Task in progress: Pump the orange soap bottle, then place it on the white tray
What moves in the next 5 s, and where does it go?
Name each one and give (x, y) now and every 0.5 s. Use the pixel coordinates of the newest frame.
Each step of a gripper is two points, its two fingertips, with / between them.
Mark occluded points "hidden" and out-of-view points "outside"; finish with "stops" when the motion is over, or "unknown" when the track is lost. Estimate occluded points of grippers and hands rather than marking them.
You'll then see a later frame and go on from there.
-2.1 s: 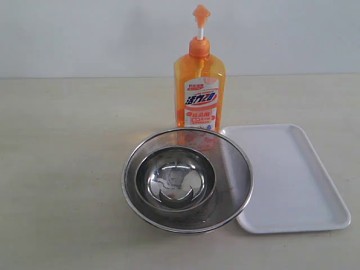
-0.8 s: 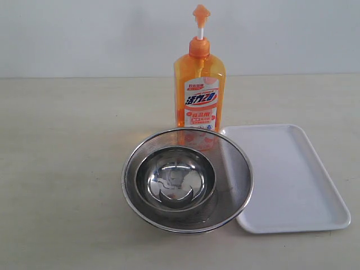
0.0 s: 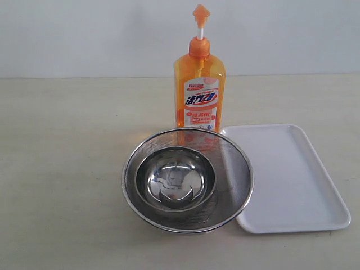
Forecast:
robot's left gripper: outside outside outside outside outside outside outside outside outside outside (93, 64)/(103, 65)

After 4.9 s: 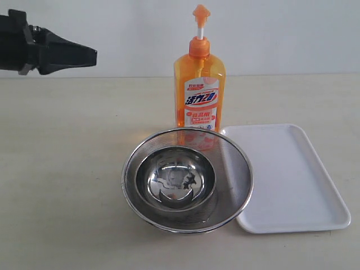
robot's left gripper: (92, 56)/(96, 57) (104, 72)/(119, 73) (105, 58)/(120, 86) (122, 60)/(135, 97) (157, 69)/(166, 101) (174, 62)/(180, 90) (198, 71)/(204, 98) (208, 72)/(216, 98) (209, 74)/(216, 92) stops

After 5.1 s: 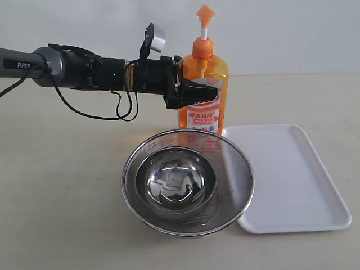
orange soap pump bottle: (202, 93) (203, 94) (203, 89) (189, 72) (155, 48) (126, 46) (90, 52) (69, 76) (58, 105) stops
robot's left gripper: (209, 74)/(216, 92) (210, 74)/(217, 92) (210, 74)/(217, 92) (194, 42)/(205, 57) (156, 12)/(163, 23) (128, 21)/(145, 33) (72, 23)/(102, 31) (52, 45)/(91, 52) (41, 81)/(85, 91) (45, 80)/(88, 93) (39, 75)/(84, 87)

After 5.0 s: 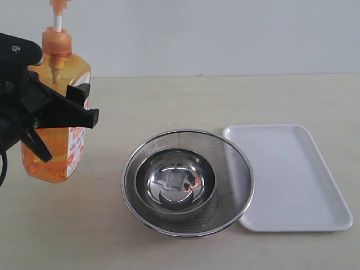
orange soap pump bottle: (57, 107) (66, 114) (74, 121) (82, 127) (89, 131) (93, 133) stops
robot's left gripper: (39, 75)/(84, 87) outside/(42, 85) (33, 103)/(82, 111) (59, 101)/(104, 109) (64, 104)/(108, 110) (75, 108)/(117, 118) stops

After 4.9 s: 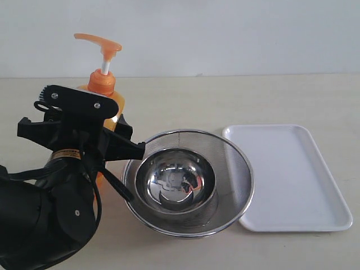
robot's right gripper: outside (342, 23)/(342, 23) (215, 17)/(215, 17) outside (76, 6)/(76, 6) (73, 28)/(73, 28) (79, 55)/(79, 55) (95, 54)/(95, 54) (121, 69)/(121, 69) (136, 62)/(136, 62) (119, 61)/(119, 61)

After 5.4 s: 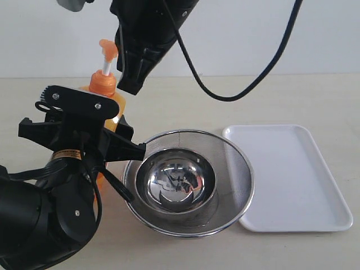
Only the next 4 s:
robot's right gripper: (124, 67)/(124, 67) (130, 56)/(130, 56) (122, 1)/(122, 1) (100, 10)/(100, 10) (103, 28)/(103, 28) (103, 40)/(103, 40) (104, 46)/(104, 46) (103, 46)/(103, 46) (103, 54)/(103, 54)

